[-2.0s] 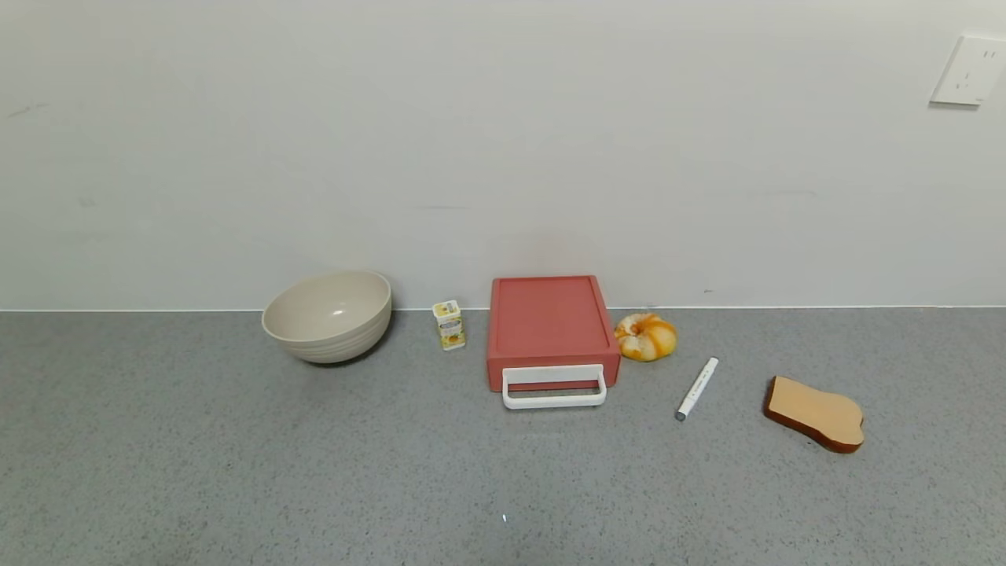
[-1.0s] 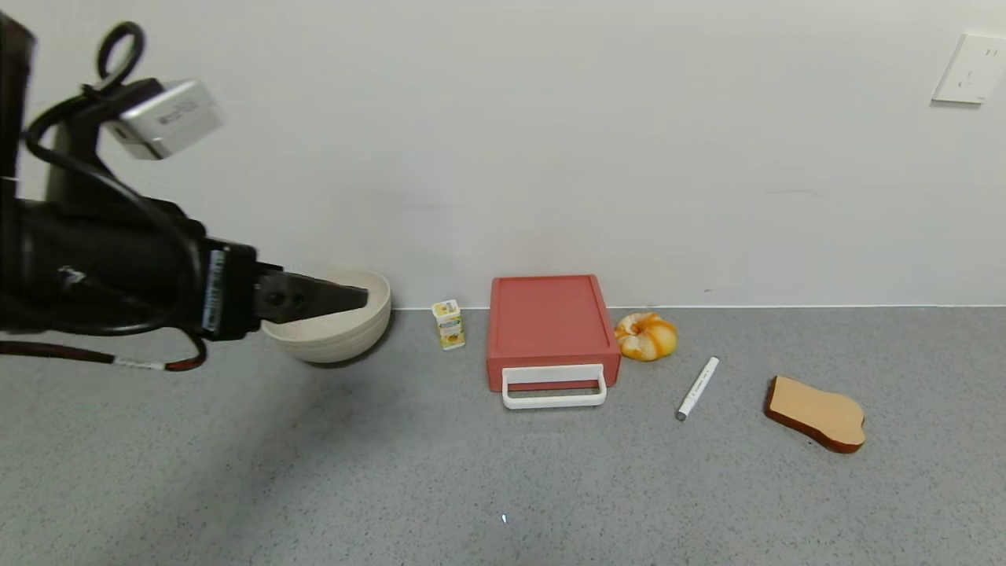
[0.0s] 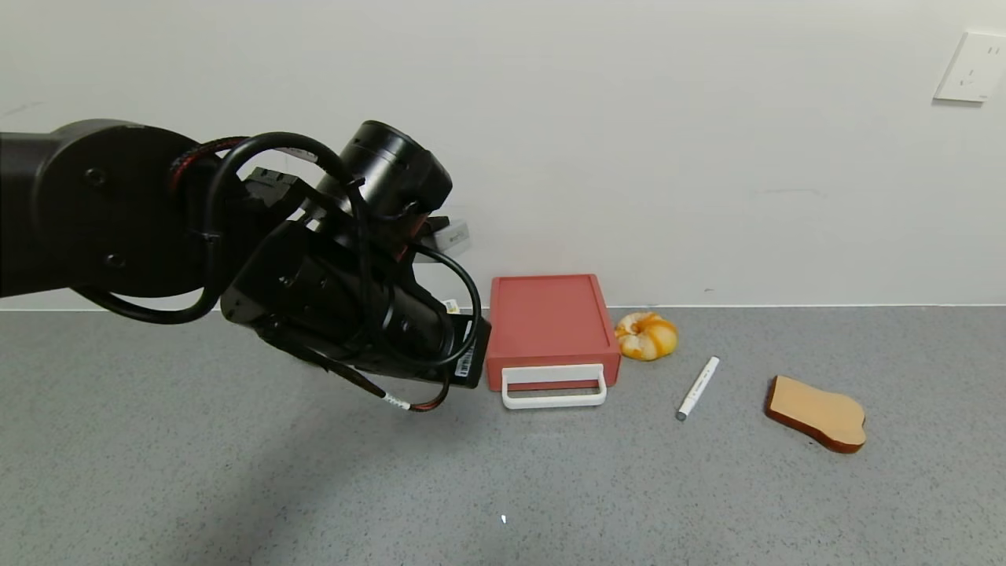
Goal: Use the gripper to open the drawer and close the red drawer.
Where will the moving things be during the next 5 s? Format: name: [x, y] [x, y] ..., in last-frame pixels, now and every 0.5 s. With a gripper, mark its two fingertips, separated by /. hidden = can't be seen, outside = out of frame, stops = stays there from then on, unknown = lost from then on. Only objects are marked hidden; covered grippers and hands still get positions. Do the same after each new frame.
red drawer with white handle: [552, 344] [552, 344] [552, 344] [552, 344] [552, 344] [552, 344] [552, 344] [552, 350] [553, 360] [555, 376] [557, 393]
robot's left gripper: [454, 376]/[489, 382] [498, 383]/[502, 383] [550, 388]/[555, 387] [565, 385]/[569, 384] [558, 384]/[561, 383] [555, 388]/[558, 387] [552, 395]/[556, 395] [550, 407]/[553, 407] [551, 423]/[555, 422] [552, 444]/[556, 444] [554, 468]/[558, 467]

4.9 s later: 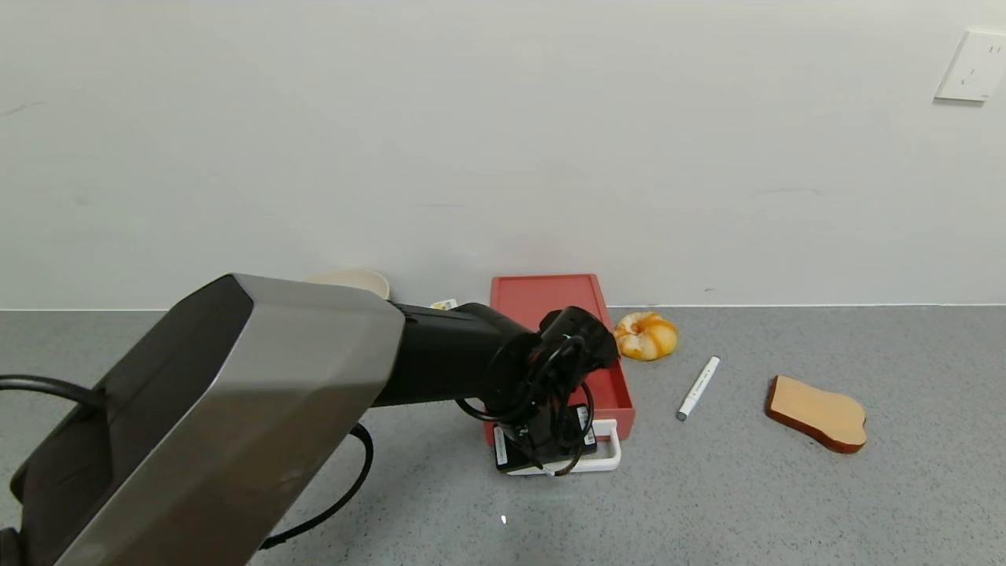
red drawer with white handle: [556, 390] [560, 414] [562, 430] stops
robot's left gripper: [553, 464]/[557, 464] [560, 495]/[564, 494] [559, 518]/[564, 517] [566, 500]/[570, 499] [525, 407]/[530, 407] [423, 343]/[427, 343] [386, 340]/[389, 340] [385, 343]/[389, 342] [428, 363]/[433, 361] [518, 435]/[523, 434] [532, 501]/[537, 500]

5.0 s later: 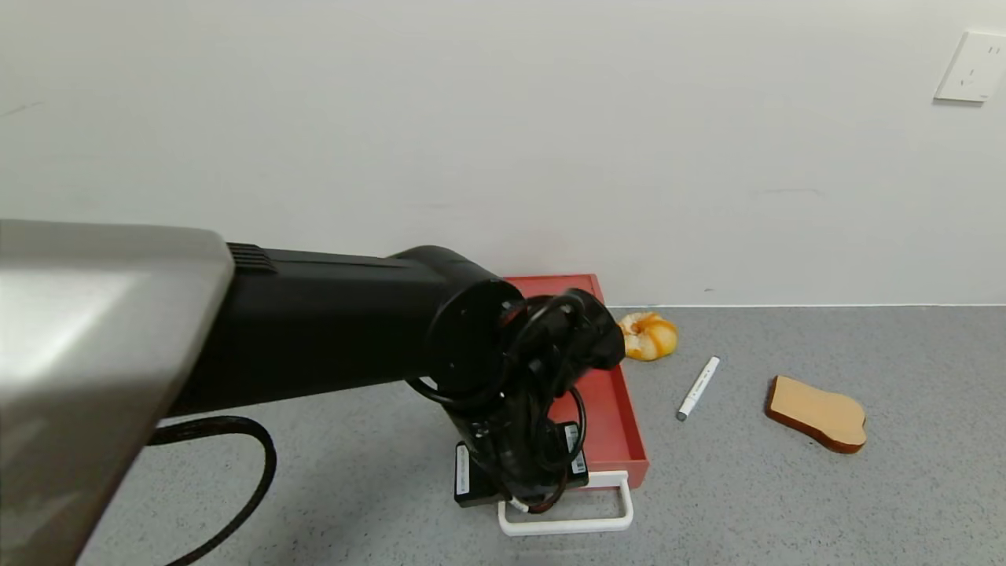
red drawer with white handle: [563, 435] [563, 435] [562, 430] [561, 417] [559, 401] [556, 381] [555, 367] [553, 353] [552, 349] stops
robot's left gripper: [532, 501]/[537, 500] [532, 518]/[537, 518] [534, 496]/[538, 495] [530, 470]/[534, 470] [532, 443]/[536, 443] [534, 416]/[538, 415] [536, 402]/[540, 402] [535, 380]/[539, 380] [531, 367]/[535, 367] [513, 380]/[517, 380] [438, 329]/[442, 329]

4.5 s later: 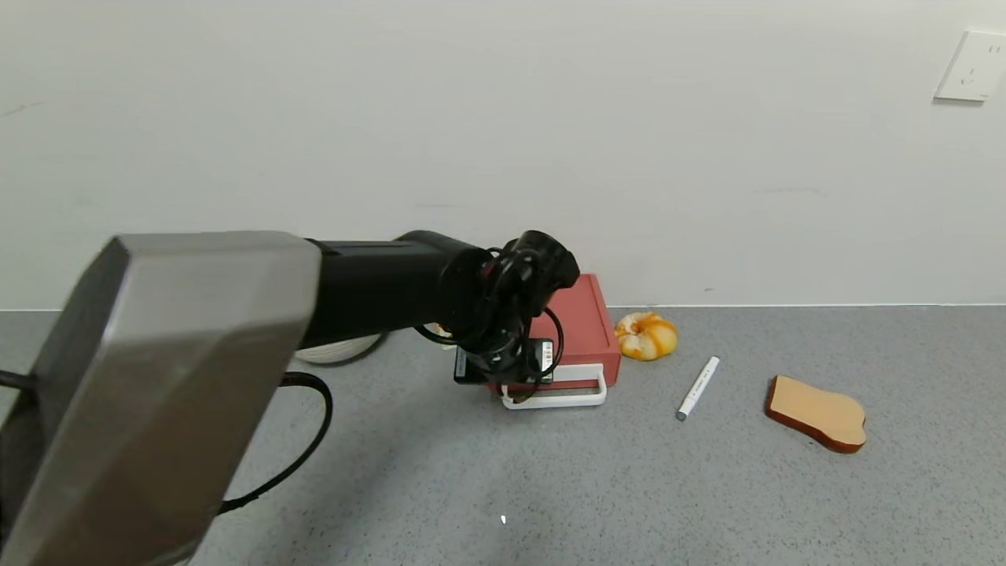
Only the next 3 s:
robot's left gripper: [511, 380]/[515, 380] [430, 325]/[435, 325] [354, 324]/[397, 326] [223, 346]/[279, 369] outside/[48, 451] outside outside

